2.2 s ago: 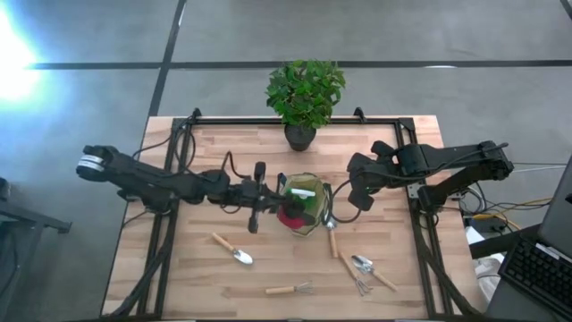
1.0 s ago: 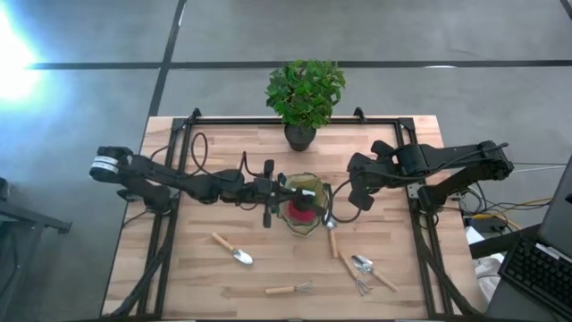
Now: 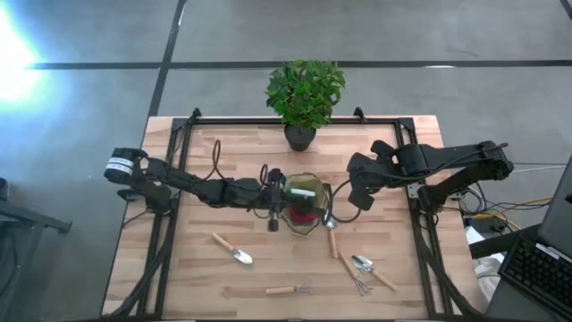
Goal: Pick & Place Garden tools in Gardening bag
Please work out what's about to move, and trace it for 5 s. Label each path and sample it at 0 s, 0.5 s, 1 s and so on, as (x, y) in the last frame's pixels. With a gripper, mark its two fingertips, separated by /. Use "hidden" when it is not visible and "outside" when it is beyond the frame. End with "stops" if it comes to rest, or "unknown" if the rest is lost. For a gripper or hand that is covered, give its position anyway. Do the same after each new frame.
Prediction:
robot's left gripper: (300, 202)/(300, 202) (296, 208)/(296, 208) (293, 211)/(293, 211) (294, 208)/(294, 212) (295, 204)/(295, 217) (292, 197)/(291, 213) (268, 193)/(267, 209) (236, 214)/(234, 228) (229, 231)/(225, 244) (227, 237)/(222, 250) (230, 241)/(224, 253)

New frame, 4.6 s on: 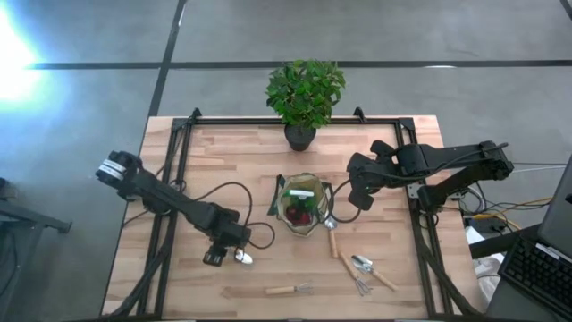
narrow trowel with wooden handle: (232, 249) (233, 248) (233, 248) (236, 247) (239, 248) (247, 251) (261, 246) (271, 243) (265, 240) (255, 236) (269, 236)
robot's left gripper: (228, 239)/(223, 252) (231, 241)/(224, 253) (234, 242)/(228, 251) (232, 245)/(230, 248) (235, 246)/(233, 250) (242, 249)/(240, 253) (259, 240)/(258, 244) (271, 239)/(269, 243) (271, 236)/(269, 241) (264, 234)/(262, 239) (277, 237)/(276, 242)

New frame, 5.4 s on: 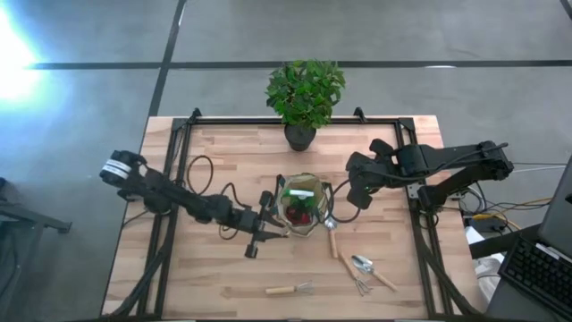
red spray bottle: (299, 215) (299, 214) (299, 213) (299, 212) (298, 211) (298, 210) (299, 206) (299, 204) (299, 199) stops
narrow trowel with wooden handle: (284, 233) (294, 229) (297, 226) (295, 223) (290, 223) (290, 224) (292, 215) (290, 206) (287, 201) stops
canvas gardening bag: (302, 204) (302, 204) (302, 204) (302, 204) (301, 204) (301, 203) (303, 199) (303, 197) (302, 192) stops
robot's left gripper: (291, 231)/(289, 236) (299, 228)/(298, 232) (301, 224)/(300, 228) (299, 222)/(298, 227) (294, 221)/(293, 226) (293, 222)/(292, 226) (295, 213)/(296, 217) (292, 206)/(294, 210) (287, 199)/(289, 203) stops

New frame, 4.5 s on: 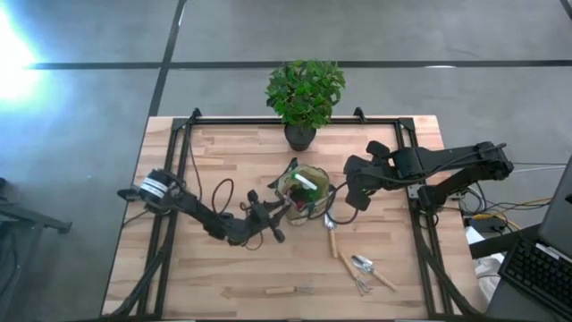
robot's left gripper: (287, 201)/(290, 204) (284, 199)/(286, 203) (281, 200)/(283, 203) (284, 197)/(286, 201) (290, 202)/(292, 205) (291, 201)/(293, 205) (291, 201)/(294, 205) (289, 198)/(294, 206) (285, 195)/(293, 209) (273, 187)/(280, 202) (273, 182)/(280, 197)

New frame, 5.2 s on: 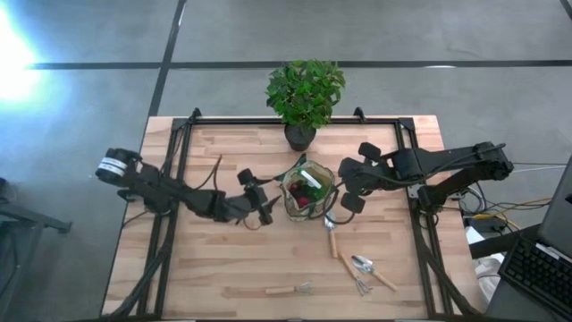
robot's left gripper: (273, 180)/(280, 195) (278, 175)/(285, 190) (277, 173)/(284, 188) (275, 187)/(278, 203) (284, 199)/(283, 216) (283, 197)/(282, 214) (290, 196)/(289, 213) (288, 187)/(289, 204) (268, 160)/(275, 176) (248, 154)/(259, 165) (249, 150)/(260, 162)
robot's right gripper: (343, 177)/(343, 177) (342, 177)/(342, 177) (341, 180)/(341, 180) (335, 188)/(335, 188) (333, 188)/(333, 188) (333, 188)/(333, 188) (333, 188)/(333, 188) (333, 188)/(333, 188) (333, 189)/(333, 189) (334, 190)/(334, 190) (342, 213)/(342, 213)

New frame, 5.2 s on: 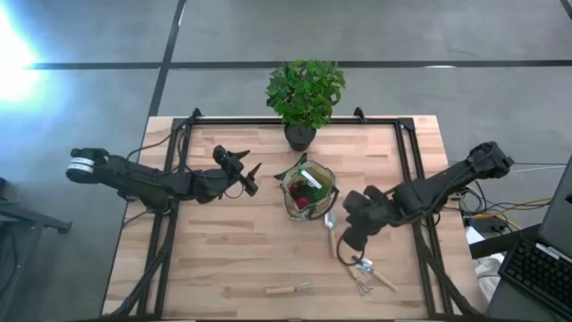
wide trowel with wooden handle: (374, 272) (374, 272) (374, 272) (374, 272) hidden hidden hidden hidden (365, 243) (354, 210) (342, 189)
robot's left gripper: (250, 151)/(261, 163) (253, 154)/(263, 166) (254, 144)/(265, 157) (253, 139)/(265, 151) (253, 139)/(265, 151) (253, 139)/(265, 151) (253, 139)/(265, 151) (253, 139)/(265, 151) (255, 141)/(266, 153) (264, 152)/(273, 165) (270, 150)/(278, 163)
robot's right gripper: (347, 221)/(347, 221) (366, 243)/(367, 243) (372, 257)/(372, 257) (371, 270)/(374, 265) (374, 278)/(379, 271) (373, 276)/(377, 270) (374, 275)/(376, 272) (380, 270)/(381, 267) (367, 247)/(369, 245) (353, 216)/(354, 213) (338, 185)/(340, 183)

